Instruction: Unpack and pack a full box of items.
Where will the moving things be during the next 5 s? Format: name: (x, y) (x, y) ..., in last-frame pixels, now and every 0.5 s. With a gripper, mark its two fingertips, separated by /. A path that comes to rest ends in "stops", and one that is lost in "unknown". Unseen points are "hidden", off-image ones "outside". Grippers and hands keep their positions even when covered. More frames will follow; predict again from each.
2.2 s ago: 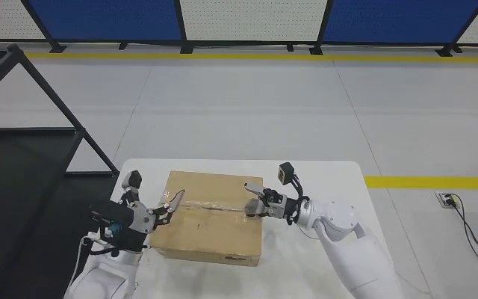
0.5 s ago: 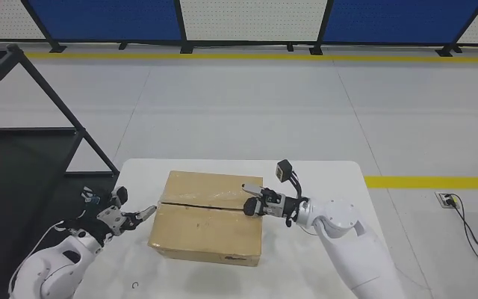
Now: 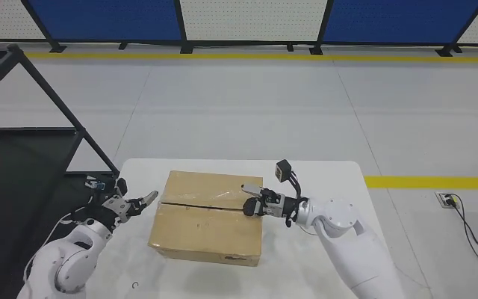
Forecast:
left gripper: (158, 192)/(122, 179) (162, 200)/(129, 185) (164, 203)/(131, 188) (166, 203)/(133, 187) (166, 202)/(134, 186) (167, 202)/(135, 185) (167, 203)/(136, 186) (168, 203)/(137, 187) (167, 201)/(136, 185) (159, 205)/(128, 189) (151, 216)/(118, 197)
right gripper: (241, 186)/(244, 210) (243, 183)/(246, 208) (247, 177)/(252, 205) (248, 176)/(254, 202) (245, 177)/(252, 196) (246, 181)/(255, 198) (248, 193)/(259, 206) (246, 192)/(256, 204) (244, 174)/(258, 188) (233, 179)/(250, 182) (218, 200)/(234, 186)

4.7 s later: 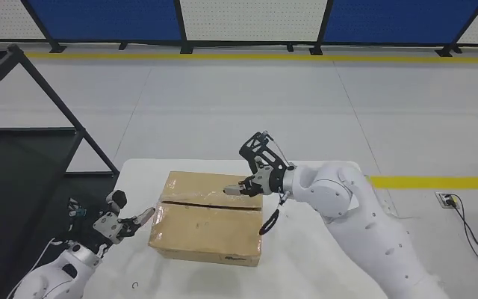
left gripper: (154, 209)/(122, 192) (149, 223)/(115, 201) (155, 207)/(120, 192) (162, 195)/(125, 184) (164, 196)/(127, 185) (165, 196)/(129, 186) stops
right gripper: (223, 191)/(240, 183) (213, 209)/(229, 189) (208, 203)/(216, 174) (204, 199)/(203, 161) (201, 199)/(201, 167) (200, 199)/(199, 173) (197, 199)/(197, 178) (193, 198)/(194, 181) (188, 197)/(189, 183) (180, 198)/(184, 187) (172, 200)/(181, 194)

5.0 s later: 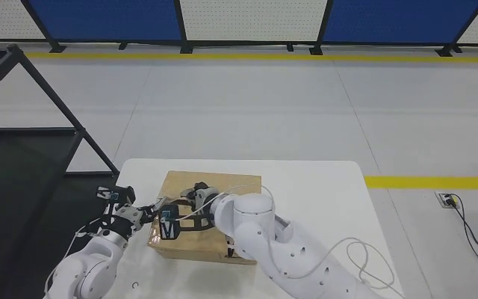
left gripper: (166, 197)/(131, 187) (162, 196)/(127, 186) (159, 195)/(122, 186) (152, 194)/(114, 187) (148, 193)/(110, 188) (150, 193)/(112, 187) (150, 194)/(112, 188) (149, 195)/(112, 189) (149, 197)/(112, 190) (145, 197)/(108, 192) (136, 197)/(98, 195)
right gripper: (172, 200)/(181, 194) (172, 198)/(178, 190) (173, 197)/(176, 186) (190, 195)/(199, 168) (206, 195)/(221, 152) (202, 196)/(217, 155) (200, 197)/(211, 166) (200, 193)/(206, 175) (200, 194)/(205, 172) (196, 200)/(205, 168) (194, 198)/(202, 171)

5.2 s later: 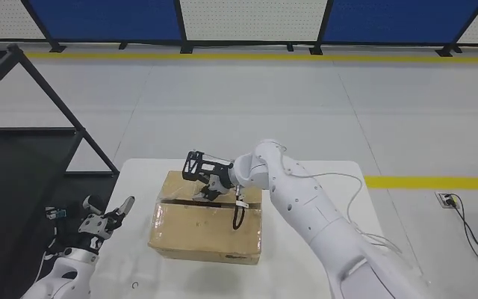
brown cardboard box: (208, 217) (208, 217) (208, 217) (207, 217) (203, 215) (201, 214) (203, 220) (209, 231) (212, 238) (215, 243) (217, 247)
clear packing tape strip: (202, 194) (200, 194) (200, 194) (196, 190) (190, 183) (187, 179) (183, 180) (175, 183) (171, 186) (170, 189) (169, 190)
left gripper: (133, 197)/(94, 196) (132, 197)/(93, 196) (130, 197)/(91, 197) (132, 197)/(93, 196) (139, 197)/(101, 194) (145, 197)/(108, 193) (146, 199)/(109, 195) (145, 199)/(110, 196) (142, 199)/(106, 196) (153, 210)/(119, 200) (157, 215)/(123, 201)
right gripper: (193, 197)/(200, 172) (190, 193)/(195, 174) (189, 194)/(194, 180) (188, 187)/(190, 180) (189, 181)/(190, 175) (189, 177)/(192, 172) (191, 179)/(194, 174) (187, 178)/(191, 174) (185, 176)/(188, 173) stops

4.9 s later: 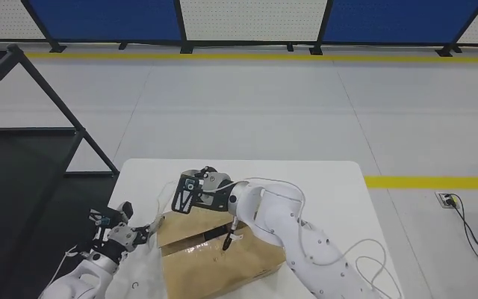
brown cardboard box: (217, 247) (217, 247) (217, 247) (217, 247) (217, 247) (217, 247) (219, 244) (220, 231) (220, 224) stops
clear packing tape strip: (169, 192) (171, 179) (189, 192) (205, 197) (209, 188) (211, 184) (219, 188) (215, 194) (212, 193) (205, 188) (190, 183)
left gripper: (162, 219)/(129, 203) (137, 200)/(99, 194) (139, 203)/(106, 194) (140, 203)/(109, 195) (148, 241)/(109, 245) (151, 265)/(106, 276) (151, 263)/(112, 273) (161, 260)/(128, 251) (144, 241)/(103, 225) (131, 218)/(87, 207) (137, 199)/(95, 191)
right gripper: (182, 176)/(186, 172) (188, 166)/(192, 163) (209, 182)/(212, 178) (221, 188)/(225, 185) (232, 180)/(236, 177) (239, 176)/(242, 173) (242, 181)/(246, 178) (239, 184)/(244, 183) (235, 182)/(239, 181) (225, 182)/(230, 179) (210, 185)/(215, 182)

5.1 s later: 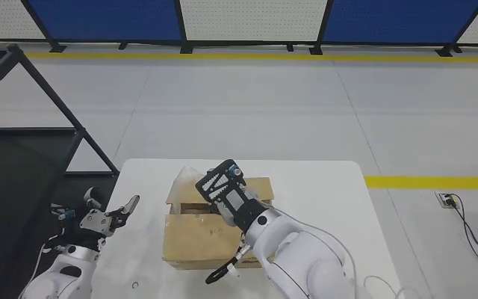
clear packing tape strip: (187, 182) (183, 185) (179, 188) (187, 185) (190, 178) (188, 186) (187, 187) (186, 190) (191, 203) (196, 210) (198, 213)
left gripper: (138, 196)/(96, 188) (148, 192)/(107, 182) (159, 188)/(118, 176) (169, 192)/(131, 177) (178, 204)/(142, 185) (175, 210)/(140, 190) (174, 210)/(140, 189) (173, 211)/(140, 189) (171, 205)/(136, 187) (176, 207)/(140, 189) (182, 212)/(146, 192)
right gripper: (207, 185)/(212, 182) (202, 187)/(207, 184) (197, 189)/(203, 186) (210, 189)/(216, 186) (213, 180)/(219, 174) (206, 192)/(211, 188) (204, 195)/(210, 191) (206, 196)/(212, 192) (215, 203)/(221, 200) (223, 208)/(229, 205) (225, 210)/(231, 207)

